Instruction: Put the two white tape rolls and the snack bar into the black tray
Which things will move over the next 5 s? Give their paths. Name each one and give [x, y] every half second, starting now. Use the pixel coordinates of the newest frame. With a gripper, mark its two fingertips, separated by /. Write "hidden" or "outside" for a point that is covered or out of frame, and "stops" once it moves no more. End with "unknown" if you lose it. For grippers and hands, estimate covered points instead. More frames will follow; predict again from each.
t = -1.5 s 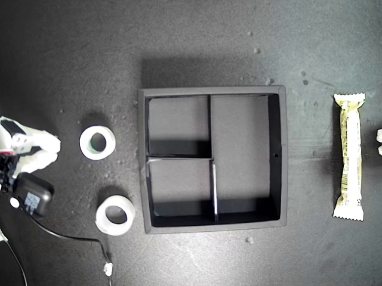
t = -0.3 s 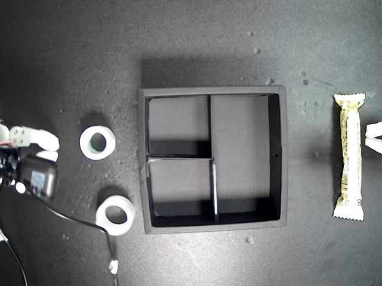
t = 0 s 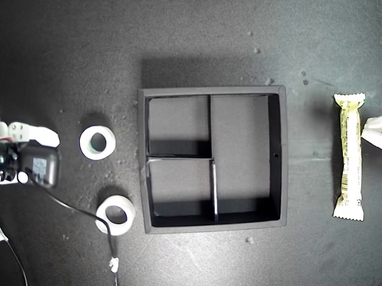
small white tape roll: [97, 142] [97, 142] [97, 142] [97, 142] [97, 142] [97, 142] [95, 141] [91, 137] [95, 138] [97, 141] [99, 143]
robot's left gripper: [48, 148]/[48, 146] [56, 155]/[56, 155] [74, 143]/[74, 137] [84, 148]/[86, 137] [91, 162]/[95, 150] [90, 166]/[94, 153] [93, 155]/[96, 142] [92, 150]/[92, 148] [97, 151]/[98, 149] [101, 156]/[101, 154] [100, 157]/[100, 156]
robot's right gripper: [360, 135]/[360, 135] [348, 146]/[348, 146] [351, 171]/[351, 171] [354, 168]/[354, 162] [379, 196]/[379, 184] [378, 194]/[377, 178] [380, 198]/[379, 181] [364, 208]/[361, 187] [368, 212]/[359, 194] [365, 190]/[354, 168] [363, 174]/[363, 152]

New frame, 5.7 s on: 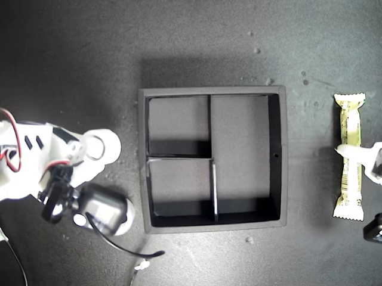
small white tape roll: [101, 147] [107, 147] [109, 148] [139, 152] [170, 168] [174, 189] [174, 198] [173, 202] stops
yellow wrapped snack bar: [350, 157] [360, 157] [350, 175] [284, 190] [263, 193] [263, 192] [264, 192] [252, 179] [249, 165] stops
robot's left gripper: [103, 159]/[103, 157] [108, 159]/[108, 157] [109, 160]/[109, 158] [137, 162]/[138, 161] [164, 177]/[165, 176] [169, 199]/[170, 197] [166, 215]/[172, 206] [155, 214]/[163, 203] [134, 187]/[139, 175] [104, 178]/[106, 166] [120, 229]/[122, 219]
robot's right gripper: [372, 164]/[352, 153] [359, 157]/[354, 155] [346, 175]/[344, 175] [275, 194]/[273, 195] [256, 197]/[254, 197] [257, 197]/[254, 197] [261, 196]/[254, 196] [272, 192]/[258, 192] [312, 133]/[299, 126] [373, 123]/[371, 113] outside

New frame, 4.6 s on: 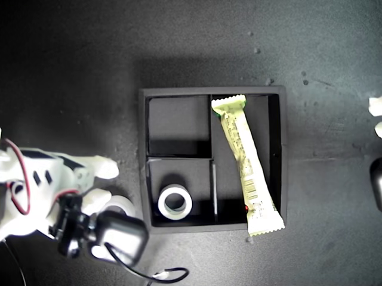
large white tape roll: [115, 215] [115, 215] [115, 215] [114, 209] [112, 201] [112, 187] [147, 156] hidden [184, 119] [179, 121] [177, 122]
robot's left gripper: [110, 188]/[112, 177] [124, 234]/[126, 224] [120, 243]/[123, 231] [118, 234]/[120, 219] [114, 220]/[114, 214] [106, 205]/[106, 203] [139, 173]/[140, 171] [167, 141]/[168, 140] [174, 140]/[175, 134] [132, 135]/[134, 119] [54, 121]/[54, 120]
robot's right gripper: [378, 132]/[377, 123] outside outside outside outside [381, 170]/[381, 169] [369, 163]/[369, 163] [368, 163]/[368, 162] [368, 164]/[368, 163] [370, 164]/[370, 164] [369, 148]/[369, 148]

